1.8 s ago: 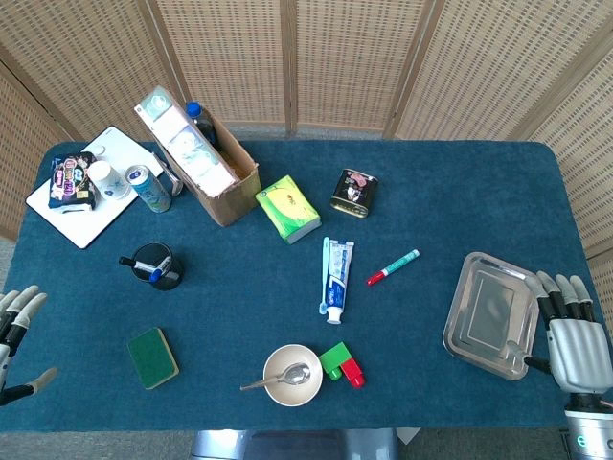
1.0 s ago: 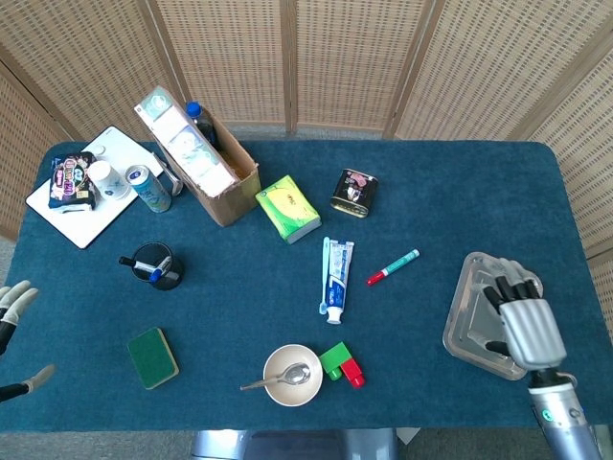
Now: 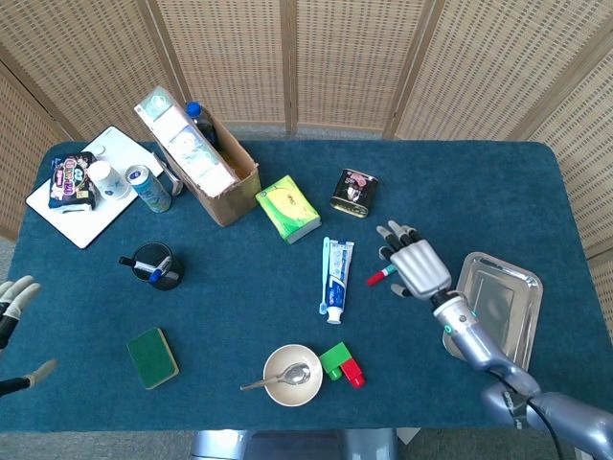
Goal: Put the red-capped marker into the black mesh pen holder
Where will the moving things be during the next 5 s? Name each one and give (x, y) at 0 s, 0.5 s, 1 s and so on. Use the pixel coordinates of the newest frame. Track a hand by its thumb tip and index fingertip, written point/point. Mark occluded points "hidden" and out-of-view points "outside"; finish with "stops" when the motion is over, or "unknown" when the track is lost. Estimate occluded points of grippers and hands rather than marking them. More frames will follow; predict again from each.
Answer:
red-capped marker: (393, 267) (393, 267) (393, 267) (393, 267) (393, 269) (394, 269) (399, 262) (412, 253) (425, 247) (433, 245) (439, 243)
black mesh pen holder: (158, 266) (158, 266) (158, 266) (158, 266) (158, 266) (158, 266) (158, 266) (158, 266) (158, 266) (158, 266) (170, 266)
black-capped marker: (147, 267) (147, 267) (147, 267) (147, 267) (147, 267) (147, 267) (147, 267) (147, 267) (147, 267) (148, 267) (162, 269)
blue-capped marker: (160, 269) (160, 269) (160, 269) (160, 269) (160, 269) (160, 269) (160, 269) (160, 269) (160, 269) (160, 269) (173, 270)
left robot hand: (56, 361)/(40, 286) (53, 360)/(36, 284) (56, 360)/(41, 285) (58, 360)/(43, 285) (58, 360)/(44, 285) (58, 359)/(44, 284) (62, 349)/(45, 274) (68, 321)/(49, 251) (99, 294)/(84, 231) (143, 285)/(135, 226) (174, 285)/(171, 233)
right robot hand: (392, 286)/(381, 256) (387, 273)/(378, 252) (390, 275)/(383, 256) (392, 276)/(386, 259) (391, 276)/(386, 261) (390, 273)/(388, 261) (396, 266)/(395, 255) (410, 258)/(410, 246) (424, 252)/(425, 241) (432, 250)/(434, 238) (438, 248)/(441, 236)

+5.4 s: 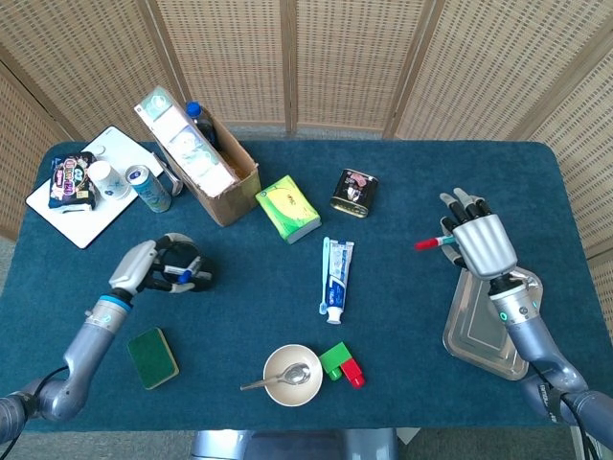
red-capped marker: (444, 241) (453, 237) (461, 235) (462, 236) (459, 241) (454, 246) (443, 247) (432, 254) (397, 265) (344, 281) (294, 296)
black mesh pen holder: (187, 266) (252, 290) (284, 304) (285, 311) stops
black-capped marker: (179, 271) (247, 296) (277, 309) (277, 314) (278, 311) stops
blue-capped marker: (190, 270) (257, 296) (288, 312) (290, 317) stops
left robot hand: (194, 285)/(193, 242) (256, 312)/(265, 268) (286, 328)/(298, 283) (286, 334)/(301, 283) (247, 324)/(260, 257) (194, 316)/(203, 233) (124, 332)/(125, 244) (75, 351)/(64, 267) stops
right robot hand: (443, 245)/(446, 234) (452, 242)/(455, 231) (460, 240)/(464, 229) (462, 241)/(465, 230) (459, 246)/(462, 234) (453, 250)/(457, 239) (439, 253)/(446, 241) (427, 259)/(435, 247) (395, 273)/(401, 260) (343, 290)/(348, 277) (293, 302)/(297, 289)

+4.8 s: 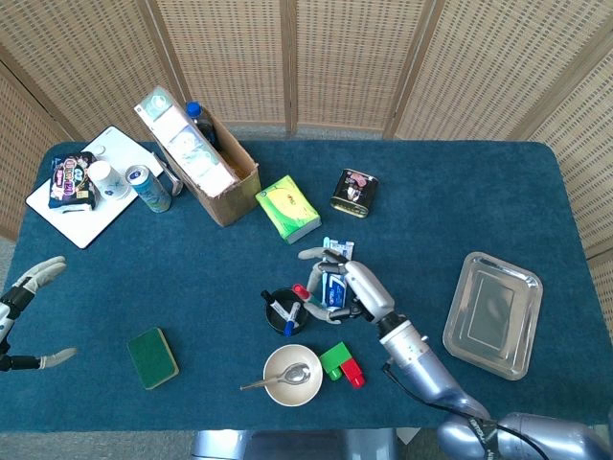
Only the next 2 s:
red-capped marker: (306, 297) (276, 294) (275, 296) (281, 301) (279, 300)
right robot hand: (306, 304)/(309, 291) (273, 300)/(278, 287) (272, 302)/(277, 289) (288, 295)/(291, 277) (313, 286)/(315, 263)

